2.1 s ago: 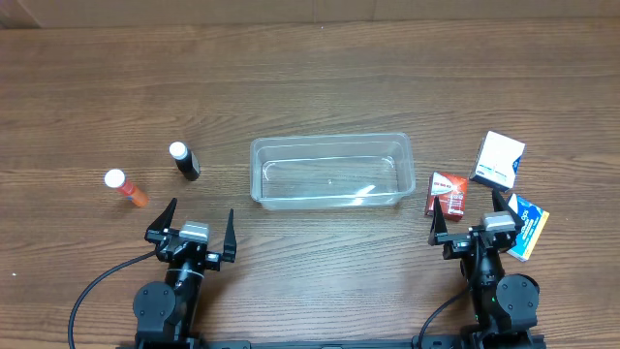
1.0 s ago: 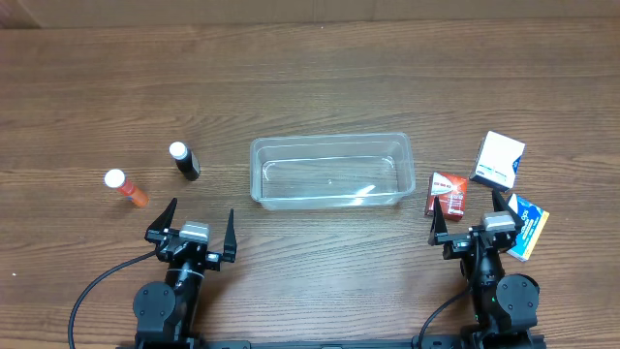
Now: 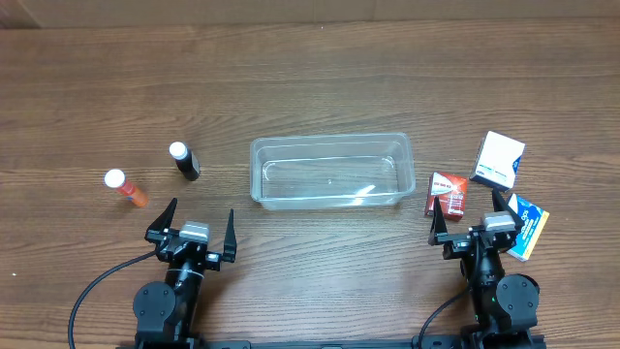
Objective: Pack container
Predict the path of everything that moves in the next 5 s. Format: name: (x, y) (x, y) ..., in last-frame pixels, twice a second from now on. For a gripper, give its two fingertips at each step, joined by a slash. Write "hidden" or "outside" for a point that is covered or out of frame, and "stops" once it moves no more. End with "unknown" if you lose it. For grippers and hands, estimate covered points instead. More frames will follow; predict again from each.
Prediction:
black bottle with white cap: (185, 161) (185, 161) (185, 161) (185, 161) (185, 161) (185, 161) (185, 161) (186, 161) (187, 161) (226, 152) (268, 148)
robot's left gripper: (177, 201)/(230, 212) (178, 200)/(231, 212) (179, 204)/(231, 213) (164, 196)/(221, 204) (165, 212)/(222, 216) (150, 158)/(206, 153) (144, 158)/(193, 145) (166, 156)/(190, 150) (180, 156)/(190, 153) (212, 136)/(224, 134) (275, 145)/(286, 145)
robot's right gripper: (437, 201)/(491, 193) (437, 200)/(491, 193) (438, 199)/(491, 194) (450, 170)/(506, 167) (448, 175)/(504, 177) (480, 187)/(531, 209) (480, 189)/(527, 215) stops

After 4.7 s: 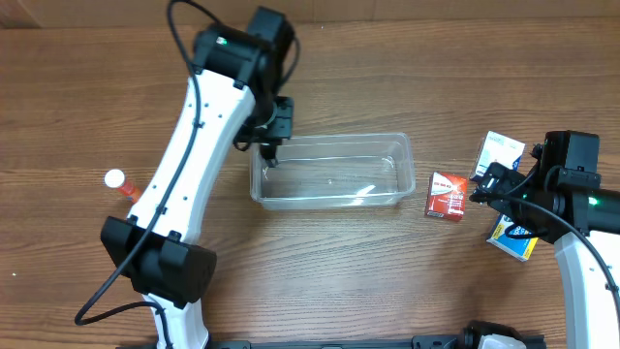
black bottle with white cap: (265, 146) (269, 150) (272, 156) (273, 162) stops
robot's left gripper: (261, 140)/(273, 141) (270, 149)/(282, 149) (268, 149)/(279, 149) (271, 156)/(281, 157) (271, 156)/(282, 157) (269, 159)/(284, 160) (265, 162)/(286, 163) (248, 127)/(277, 127) (113, 177)/(176, 156) (88, 192)/(134, 161) (109, 193)/(137, 175)

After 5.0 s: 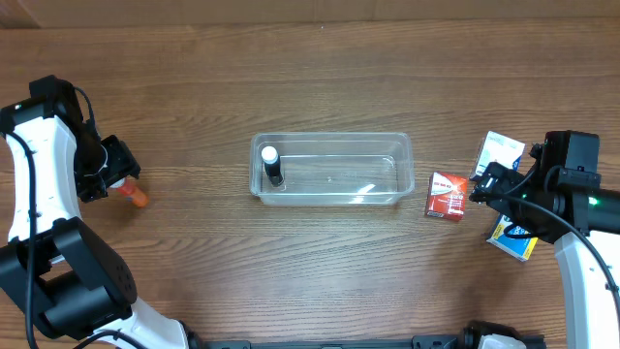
orange tube with white cap: (127, 188) (127, 188) (127, 188) (150, 179) (219, 171) (262, 171) (268, 175) stops
robot's left gripper: (109, 193)/(137, 175) (109, 188)/(129, 177) (111, 184)/(125, 176) (132, 174)/(146, 167) (216, 145)/(233, 142) (252, 156)/(267, 155) (255, 157)/(270, 157) (263, 173)/(277, 173) (261, 173)/(275, 174) (262, 169)/(279, 170) (255, 171)/(282, 173)

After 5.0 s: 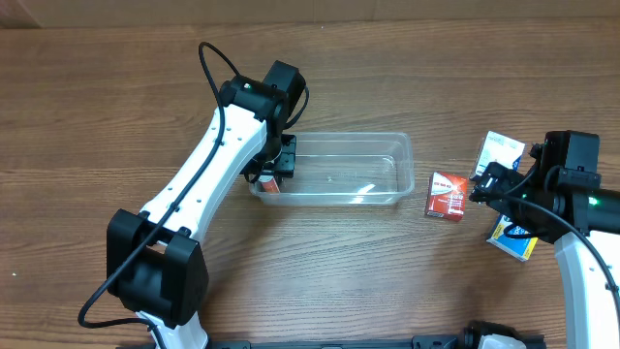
white and navy box: (498, 160) (498, 160) (498, 160) (498, 160) (498, 160) (498, 160) (498, 161) (497, 161) (481, 126) (407, 137) (394, 149)
robot's left gripper: (255, 171)/(282, 173) (167, 154)/(225, 140) (123, 164)/(178, 139) stops
robot's right gripper: (477, 188)/(523, 213) (490, 166)/(538, 194) (505, 124)/(551, 149) (490, 140)/(532, 161) (480, 153)/(520, 173) (477, 155)/(517, 175) (479, 159)/(513, 176) (483, 160)/(511, 174) (485, 125)/(519, 137) (386, 146)/(424, 147) (376, 166)/(411, 167)

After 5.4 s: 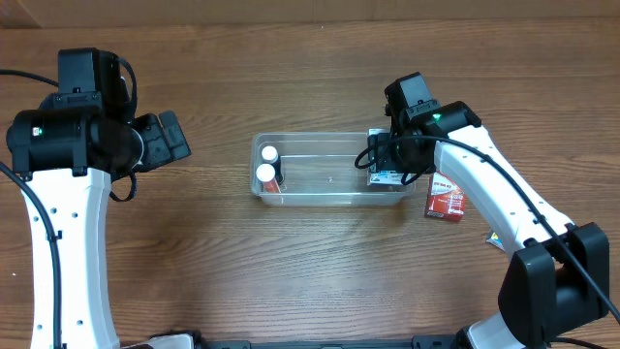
white and navy box: (387, 157) (381, 168) (383, 170) stops
blue and yellow VapoDrops box: (518, 227) (518, 227) (518, 227) (518, 227) (518, 227) (517, 227) (514, 226) (514, 221) (497, 195) (397, 137) (355, 158)
robot's right gripper: (374, 164)/(409, 164) (372, 166)/(412, 165) (524, 112)/(575, 146) (507, 198)/(543, 231) (502, 207)/(539, 237) (495, 212)/(533, 242) (493, 210)/(530, 239) (497, 213)/(525, 236) (504, 179)/(537, 200) (358, 142)/(398, 138) (338, 164)/(374, 163)

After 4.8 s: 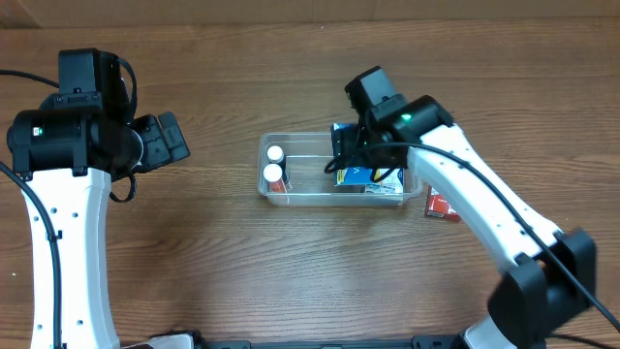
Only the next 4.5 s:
blue and yellow VapoDrops box: (355, 154) (355, 161) (353, 163) (344, 171) stops
red box: (447, 196) (447, 196) (447, 196) (447, 196) (447, 196) (447, 196) (447, 196) (450, 182) (453, 169) (456, 155)
robot's right gripper: (339, 159)/(375, 158) (336, 163)/(374, 163) (335, 163)/(375, 163) (335, 163)/(377, 162) (465, 104)/(519, 126) (430, 183)/(474, 197) (423, 193)/(466, 203) (427, 195)/(460, 203) (429, 196)/(458, 203) (441, 150)/(472, 157)

